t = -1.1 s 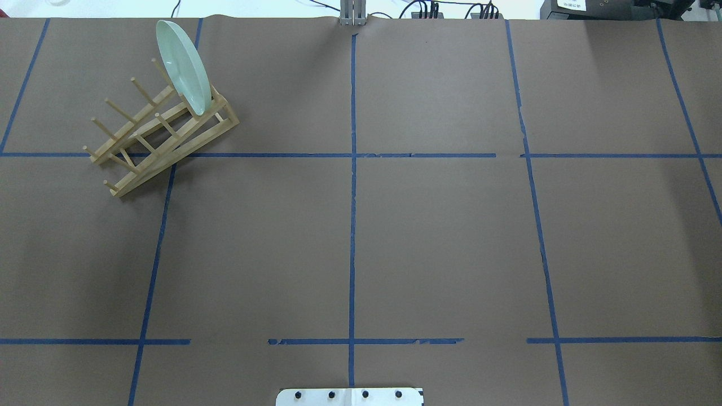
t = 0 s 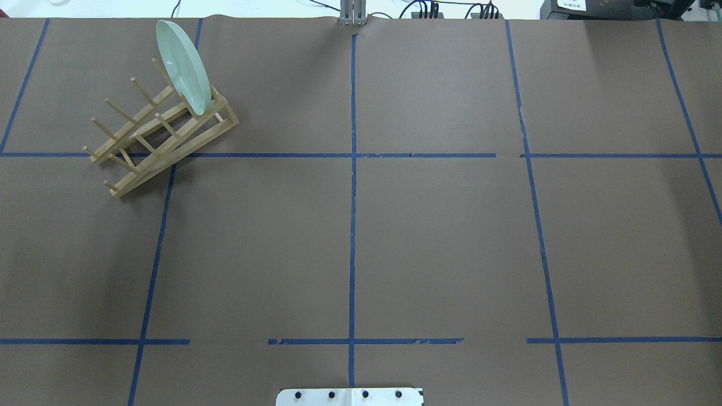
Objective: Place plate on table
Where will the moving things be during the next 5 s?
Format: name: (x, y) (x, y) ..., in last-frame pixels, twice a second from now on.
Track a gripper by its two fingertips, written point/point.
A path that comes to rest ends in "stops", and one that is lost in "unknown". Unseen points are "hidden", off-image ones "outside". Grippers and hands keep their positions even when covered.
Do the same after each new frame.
pale green plate: (183, 67) (183, 67) (183, 67) (183, 67) (183, 67) (183, 67) (183, 66) (181, 62) (173, 34) (211, 99) (230, 157)
black robot gripper: outside outside outside (77, 47)/(102, 6) (127, 37)/(136, 0) (165, 48)/(177, 4) (178, 41)/(185, 20) (175, 27)/(183, 21) outside (223, 63)/(232, 58) (245, 122)/(252, 116)

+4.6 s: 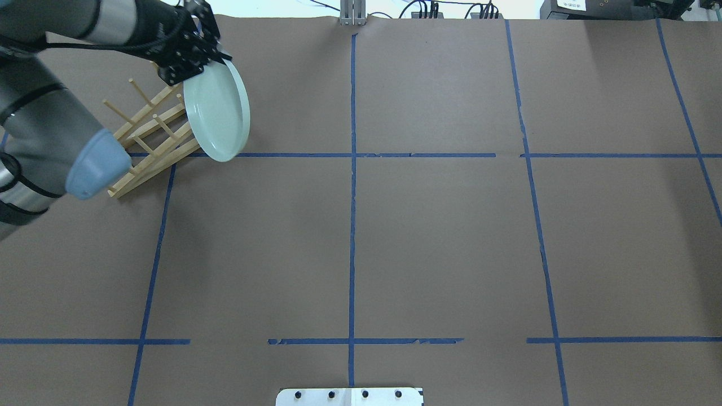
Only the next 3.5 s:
pale green plate: (217, 108) (232, 165) (247, 222) (255, 250) stops
black robot gripper: (223, 63)/(232, 58) (249, 132)/(255, 126) (274, 200)/(277, 194) outside outside outside outside outside

